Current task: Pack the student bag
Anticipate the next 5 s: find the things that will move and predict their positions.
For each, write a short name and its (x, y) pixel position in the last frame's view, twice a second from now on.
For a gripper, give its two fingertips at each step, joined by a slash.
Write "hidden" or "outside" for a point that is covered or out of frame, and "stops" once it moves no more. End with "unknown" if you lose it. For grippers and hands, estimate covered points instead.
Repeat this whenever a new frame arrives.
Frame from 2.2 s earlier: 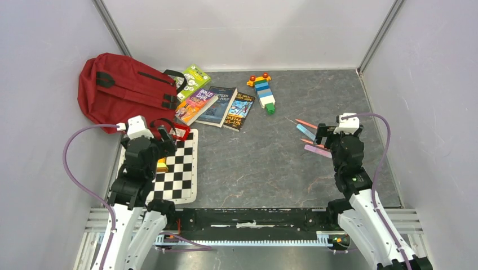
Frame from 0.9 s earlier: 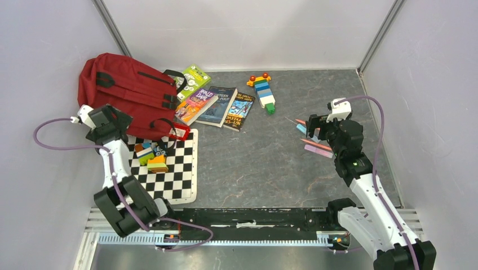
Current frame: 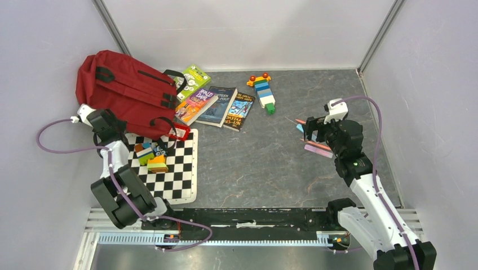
red backpack: (126, 93) (124, 93) (158, 101) (201, 110) (216, 113) (219, 113) (222, 113) (231, 114) (240, 123) (238, 143) (233, 157)
robot's left gripper: (119, 122)/(119, 122) (118, 91)/(118, 91) (158, 77)/(158, 77) (214, 92)/(214, 92) (230, 104)/(230, 104) (230, 103)/(230, 103) (233, 105)/(233, 105) (204, 97)/(224, 107) (185, 98)/(207, 109) (177, 101)/(200, 116) (197, 122)/(197, 122)
robot's right gripper: (303, 124)/(325, 119) (306, 122)/(328, 116) (307, 116)/(330, 112) (294, 115)/(313, 107) (271, 126)/(288, 116) (230, 145)/(248, 130) (235, 129)/(245, 122) (259, 125)/(259, 125) (257, 138)/(257, 138) (254, 153)/(254, 153) (254, 149)/(254, 149)

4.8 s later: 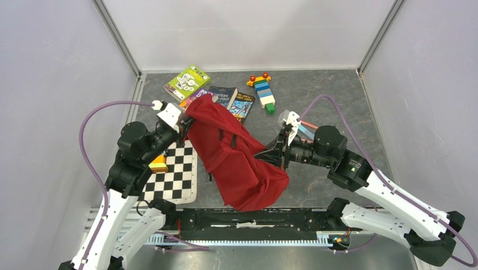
red backpack: (236, 157) (224, 158) (226, 164) stops
robot's left gripper: (196, 117)/(196, 117) (198, 126)/(198, 126) (201, 125)/(216, 128) (221, 111)/(236, 118) (236, 130)/(246, 132) (241, 132)/(246, 133) (240, 131)/(244, 132) (231, 130)/(236, 132) (235, 133)/(237, 134) (231, 135)/(231, 135) (229, 128)/(236, 133)
robot's right gripper: (255, 153)/(255, 153) (255, 145)/(255, 145) (262, 147)/(281, 142) (273, 139)/(294, 134) (266, 148)/(285, 143) (269, 146)/(288, 141) (277, 149)/(297, 145) (276, 152)/(296, 148) (275, 154)/(294, 149) (271, 154)/(290, 149) (269, 154)/(287, 149)

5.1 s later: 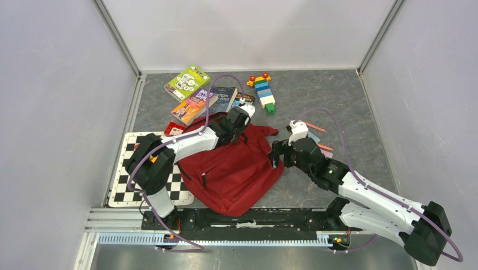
red backpack: (228, 165) (228, 165) (228, 165) (228, 165) (228, 165) (227, 164) (228, 165) (230, 166) (235, 169) stops
robot's left gripper: (229, 128)/(235, 132) (230, 132)/(235, 136) (231, 130)/(231, 130) (231, 124)/(231, 124) (230, 125)/(230, 125) (227, 123)/(227, 123) (225, 122)/(225, 122) (216, 113)/(216, 113) (208, 121)/(208, 121) (209, 128)/(209, 128) (213, 128)/(213, 128)
robot's right gripper: (269, 154)/(287, 149) (268, 154)/(287, 149) (267, 154)/(286, 148) (258, 155)/(276, 146) (240, 139)/(252, 131) (236, 130)/(244, 124) (239, 128)/(239, 128) (247, 132)/(247, 132) (256, 135)/(256, 135) (247, 142)/(257, 132) (225, 128)/(236, 113)

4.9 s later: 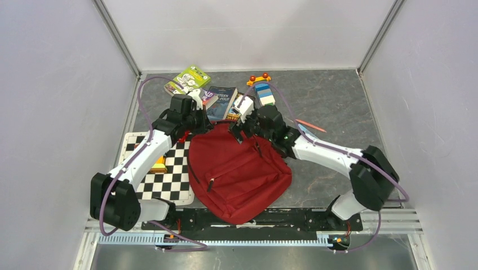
red backpack: (238, 172) (238, 172) (239, 172) (248, 173) (255, 175) (252, 175) (252, 175) (252, 175) (254, 174) (257, 170) (261, 164)
robot's left gripper: (213, 127)/(213, 127) (212, 129)/(212, 129) (210, 128)/(210, 128) (206, 136)/(206, 136) (208, 145)/(208, 145) (212, 143)/(212, 143) (213, 142)/(213, 142) (213, 141)/(213, 141) (209, 140)/(209, 140) (211, 141)/(211, 141) (216, 150)/(216, 150)
robot's right gripper: (229, 130)/(241, 114) (224, 128)/(231, 117) (233, 122)/(233, 122) (251, 120)/(251, 120) (264, 127)/(264, 127) (249, 129)/(263, 113) (227, 138)/(231, 120) (222, 139)/(223, 125) (229, 128)/(229, 128) (240, 115)/(240, 115) (251, 107)/(251, 107)

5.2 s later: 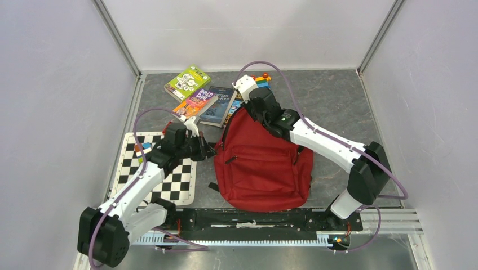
red backpack: (262, 163) (263, 160) (264, 155) (265, 150) (263, 145) (255, 153) (253, 165) (259, 170) stops
robot's left gripper: (216, 153)/(216, 153) (218, 159)/(218, 159) (217, 158)/(226, 155) (213, 174)/(225, 167) (223, 162)/(223, 162) (209, 141)/(209, 141) (210, 139)/(210, 139) (209, 125)/(228, 128) (207, 137)/(226, 137) (206, 142)/(224, 140) (201, 140)/(219, 137)
robot's right gripper: (254, 103)/(254, 103) (259, 100)/(259, 100) (264, 94)/(264, 94) (266, 92)/(266, 92) (269, 93)/(269, 93) (284, 116)/(284, 116) (285, 144)/(285, 144) (286, 144)/(306, 137) (287, 151)/(301, 146) (294, 160)/(295, 159) (250, 168)/(250, 168)

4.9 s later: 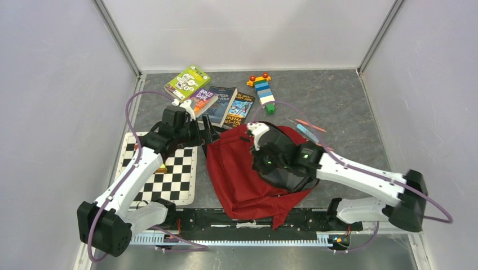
robot's left gripper: (201, 140)/(219, 137) (193, 143)/(212, 141) (200, 141)/(218, 141) (237, 152)/(255, 153) (234, 165)/(252, 163) (229, 167)/(248, 165) (232, 162)/(251, 160) (241, 163)/(246, 163) (241, 163)/(241, 163) (235, 153)/(235, 153) (232, 153)/(246, 162)
robot's right gripper: (253, 166)/(253, 166) (224, 177)/(233, 171) (241, 155)/(258, 143) (267, 168)/(283, 159) (263, 173)/(274, 167) (257, 174)/(257, 174) (250, 179)/(250, 179) (250, 171)/(262, 162) (283, 151)/(304, 140) (316, 156)/(316, 156) (303, 161)/(319, 156)

